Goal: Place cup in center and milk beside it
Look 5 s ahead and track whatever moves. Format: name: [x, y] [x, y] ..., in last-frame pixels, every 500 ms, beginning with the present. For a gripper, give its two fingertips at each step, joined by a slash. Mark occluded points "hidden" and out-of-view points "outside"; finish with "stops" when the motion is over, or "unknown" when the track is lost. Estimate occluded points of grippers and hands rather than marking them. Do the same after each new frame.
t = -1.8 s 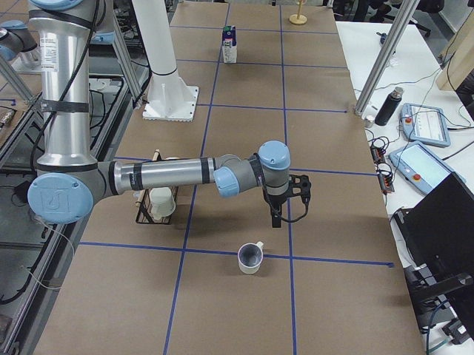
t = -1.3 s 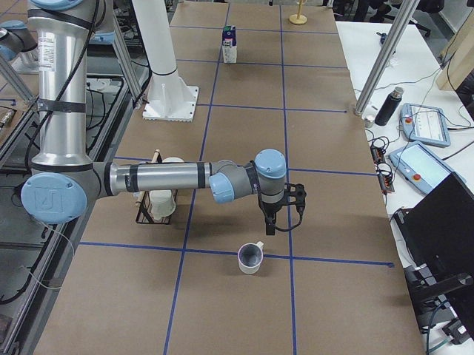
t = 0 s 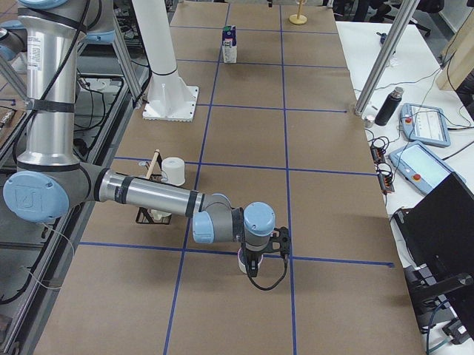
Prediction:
white mug: [250, 258] hidden hidden [252, 255] [260, 224] [273, 171] [276, 114] [275, 102] stops
robot's left gripper: [274, 0]/[269, 7] [274, 0]/[269, 7] [273, 0]/[269, 7] [273, 0]/[269, 7] [273, 0]/[269, 7] [273, 0]/[269, 7] [273, 1]/[269, 8] [274, 1]/[269, 8] [273, 3]/[271, 10] [255, 16]/[255, 22] [235, 23]/[235, 30]
robot's right gripper: [251, 244]/[252, 270] [248, 251]/[248, 277] [248, 261]/[247, 287] [252, 264]/[252, 274] [265, 244]/[265, 245] [276, 176]/[276, 177] [277, 113]/[277, 114] [273, 103]/[273, 104] [275, 100]/[272, 106] [284, 99]/[278, 113] [285, 108]/[279, 122]

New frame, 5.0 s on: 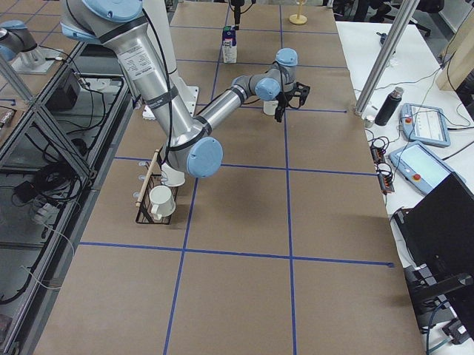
blue and white milk carton: [230, 44] [230, 44] [230, 44] [230, 44] [230, 44] [231, 45] [242, 48] [270, 66] [279, 78] [285, 87] [284, 88]
robot's left gripper: [236, 24]/[236, 31] [232, 24]/[231, 31] [231, 28]/[231, 36] [232, 31]/[231, 40] [231, 33]/[231, 40] [231, 33]/[231, 37] [249, 38]/[250, 42] [270, 54]/[272, 58] [281, 66]/[283, 71] [281, 61]/[285, 70] [275, 32]/[277, 40]
robot's right gripper: [285, 108]/[279, 122] [285, 110]/[279, 124] [285, 112]/[279, 125] [284, 112]/[278, 126] [284, 112]/[278, 126] [284, 112]/[278, 126] [284, 115]/[278, 130] [278, 135]/[273, 150] [275, 140]/[270, 156] stops

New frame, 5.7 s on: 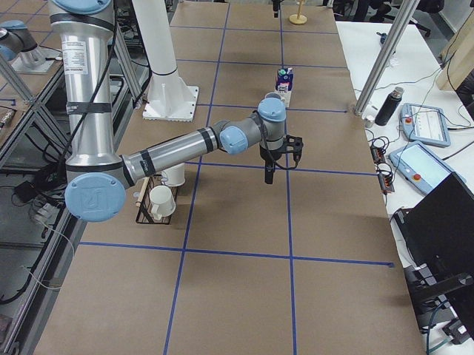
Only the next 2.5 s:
robot's left gripper: [277, 10]/[275, 18] [283, 1]/[279, 9] outside/[279, 5] outside/[275, 4] outside/[271, 5] outside/[270, 5]
robot's right gripper: [272, 163]/[270, 182] [265, 181]/[264, 202] [259, 188]/[258, 210] [260, 187]/[259, 210] [262, 185]/[261, 208] [263, 185]/[262, 207]

